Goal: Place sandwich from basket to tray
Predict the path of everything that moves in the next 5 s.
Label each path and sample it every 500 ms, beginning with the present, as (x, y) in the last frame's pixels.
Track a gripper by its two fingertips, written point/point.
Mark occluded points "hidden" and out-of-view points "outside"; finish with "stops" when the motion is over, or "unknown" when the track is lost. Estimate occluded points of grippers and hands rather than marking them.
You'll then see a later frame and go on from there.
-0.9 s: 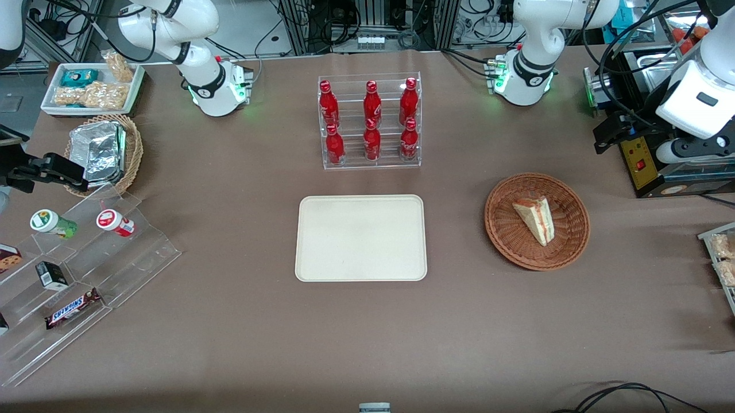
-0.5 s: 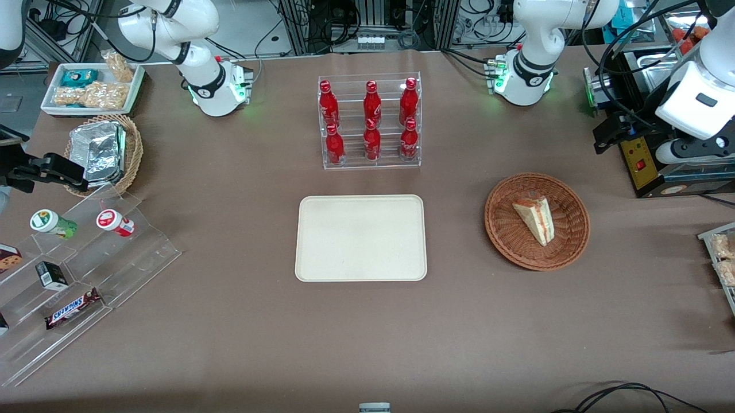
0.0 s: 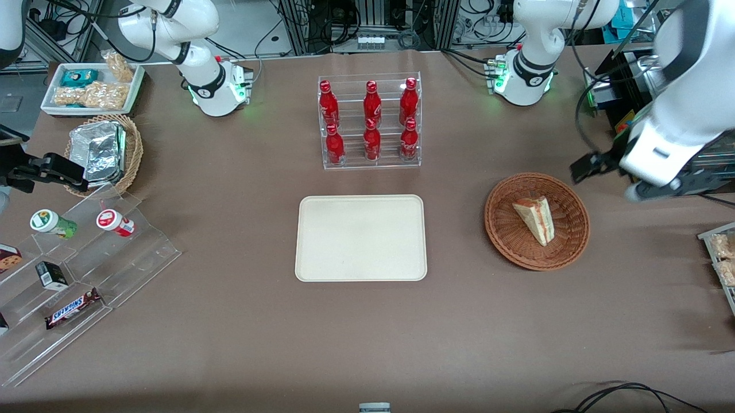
triangular sandwich: (535, 219) (535, 219) (535, 219) (535, 219) (535, 219) (529, 220) (516, 222) (476, 225) (384, 232) (363, 235) (363, 234)
gripper: (575, 181)/(616, 173) (538, 219)/(563, 200) (526, 224)/(547, 204) (522, 224)/(543, 203) (530, 224)/(554, 202) (523, 223)/(543, 206) (535, 218)/(540, 214) (472, 208)/(476, 207) (375, 220)/(380, 220) (351, 226)/(363, 225) (386, 238)/(420, 230)

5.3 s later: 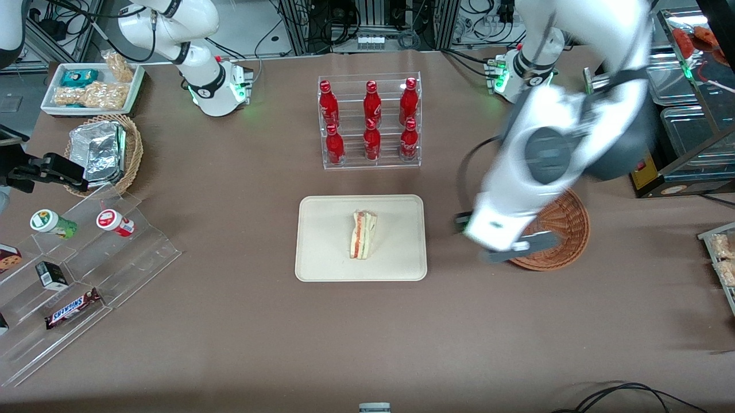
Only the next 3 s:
gripper: (464, 230)/(503, 219) (581, 202)/(623, 189) (617, 168)/(663, 158) (588, 145)/(636, 139) (592, 135)/(640, 127) (598, 132)/(646, 125) (601, 141)/(650, 134)

